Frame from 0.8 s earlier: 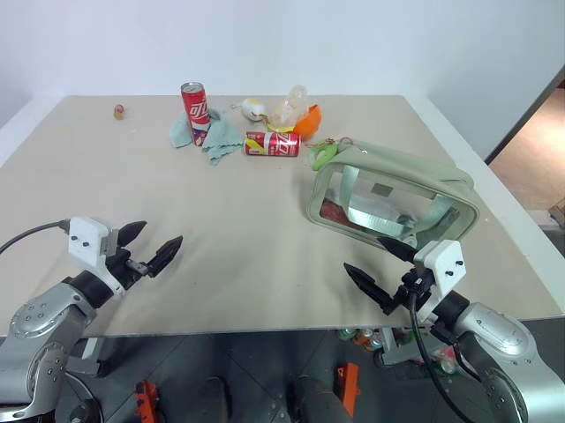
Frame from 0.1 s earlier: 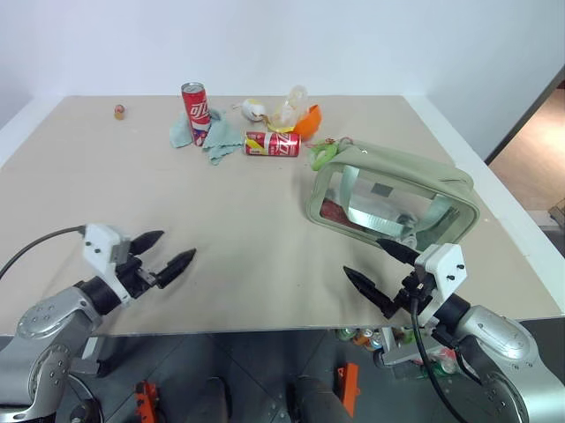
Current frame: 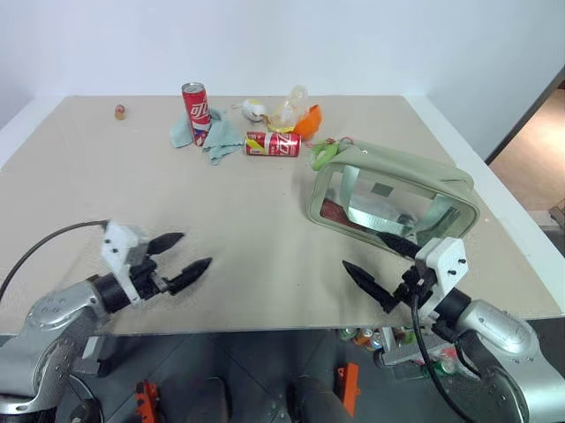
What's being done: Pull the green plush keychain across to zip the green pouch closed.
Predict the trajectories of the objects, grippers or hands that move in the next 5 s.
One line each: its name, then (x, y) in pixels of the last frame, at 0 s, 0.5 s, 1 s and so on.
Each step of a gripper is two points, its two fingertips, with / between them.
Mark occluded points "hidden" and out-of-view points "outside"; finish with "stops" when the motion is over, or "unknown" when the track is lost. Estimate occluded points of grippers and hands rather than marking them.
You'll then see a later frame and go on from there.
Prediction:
green pouch with clear window: (393, 201) (393, 201) (374, 201) (328, 202) (281, 203) (255, 214) (248, 217) stops
green plush keychain: (323, 155) (323, 155) (305, 156) (258, 158) (211, 161) (178, 181) (171, 188) (168, 189) (169, 186) (170, 183) (169, 180)
left gripper: (185, 234)/(213, 258) (242, 237)/(253, 276) (253, 236)/(260, 278) (226, 230)/(237, 267) (199, 223)/(215, 256) (175, 211)/(200, 242) (143, 195)/(174, 219) (139, 187)/(164, 200) (154, 188)/(174, 192) (160, 188)/(181, 188) (161, 185)/(180, 185)
right gripper: (342, 260)/(375, 233) (397, 213)/(441, 191) (405, 196)/(448, 179) (365, 197)/(393, 184) (325, 198)/(338, 189) (304, 210)/(312, 201) (298, 214)/(306, 205) stops

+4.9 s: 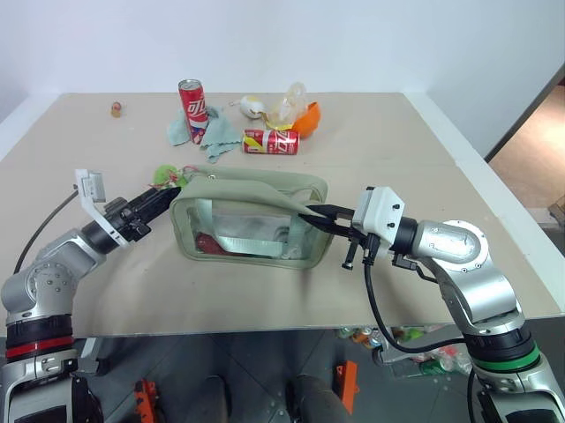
green pouch with clear window: (249, 217) (249, 217) (249, 218) (249, 218) (248, 219) (245, 218) (243, 218) (265, 218) (281, 217) (284, 215) (280, 204)
green plush keychain: (169, 181) (163, 174) (186, 159) (233, 161) (234, 177) (215, 174) (213, 174) (236, 175) (252, 173) (254, 168) (293, 148)
left gripper: (162, 187)/(182, 187) (155, 172)/(167, 174) (177, 148)/(186, 155) (226, 142)/(235, 160) (227, 150)/(237, 184) (183, 172)/(202, 202) (172, 197)/(193, 215) (198, 201)/(210, 211) (217, 201)/(223, 206) (219, 197)/(226, 203) (217, 186)/(224, 191)
right gripper: (298, 214)/(305, 205) (298, 215)/(305, 206) (298, 216)/(305, 208) (298, 216)/(305, 208) (296, 214)/(303, 206) (290, 214)/(297, 206) (288, 215)/(295, 206) (276, 199)/(289, 154) (259, 188)/(271, 138) (251, 183)/(256, 162) (294, 155)/(297, 146)

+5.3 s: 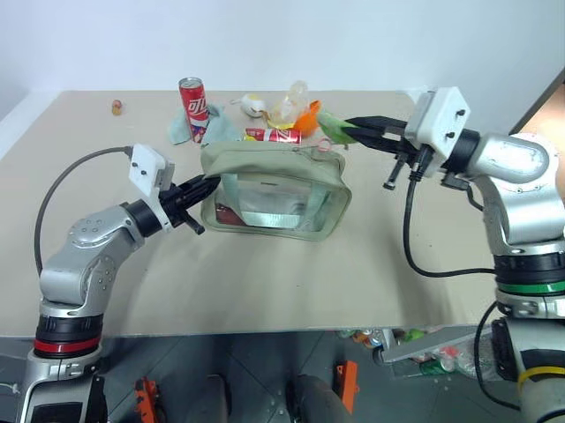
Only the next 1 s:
green plush keychain: (336, 128) (383, 167) (357, 214)
right gripper: (340, 129)/(344, 121) (385, 168)/(388, 161) (350, 214)/(355, 209)

